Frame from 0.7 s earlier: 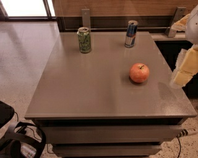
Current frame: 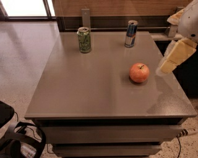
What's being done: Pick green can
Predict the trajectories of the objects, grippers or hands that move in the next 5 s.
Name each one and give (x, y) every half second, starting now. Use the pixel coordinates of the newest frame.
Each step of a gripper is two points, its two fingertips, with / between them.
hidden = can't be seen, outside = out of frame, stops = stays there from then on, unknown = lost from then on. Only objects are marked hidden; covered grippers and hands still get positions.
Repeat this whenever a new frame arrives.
robot gripper with cream fingers: (159, 73)/(168, 20) (137, 62)/(156, 21) (118, 51)/(145, 18) (106, 43)/(137, 15) (106, 40)/(138, 13) (97, 41)/(125, 16) (87, 42)/(112, 20) (79, 45)/(103, 25) (75, 48)/(98, 29) (73, 48)/(94, 31) (74, 46)/(88, 33)

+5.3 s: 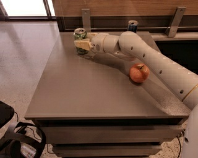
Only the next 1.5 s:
green soda can: (81, 41) (81, 41) (80, 41) (77, 37)
robot gripper with cream fingers: (75, 43)/(84, 35) (75, 43)/(83, 35) (75, 43)/(83, 35) (71, 39)/(79, 30)

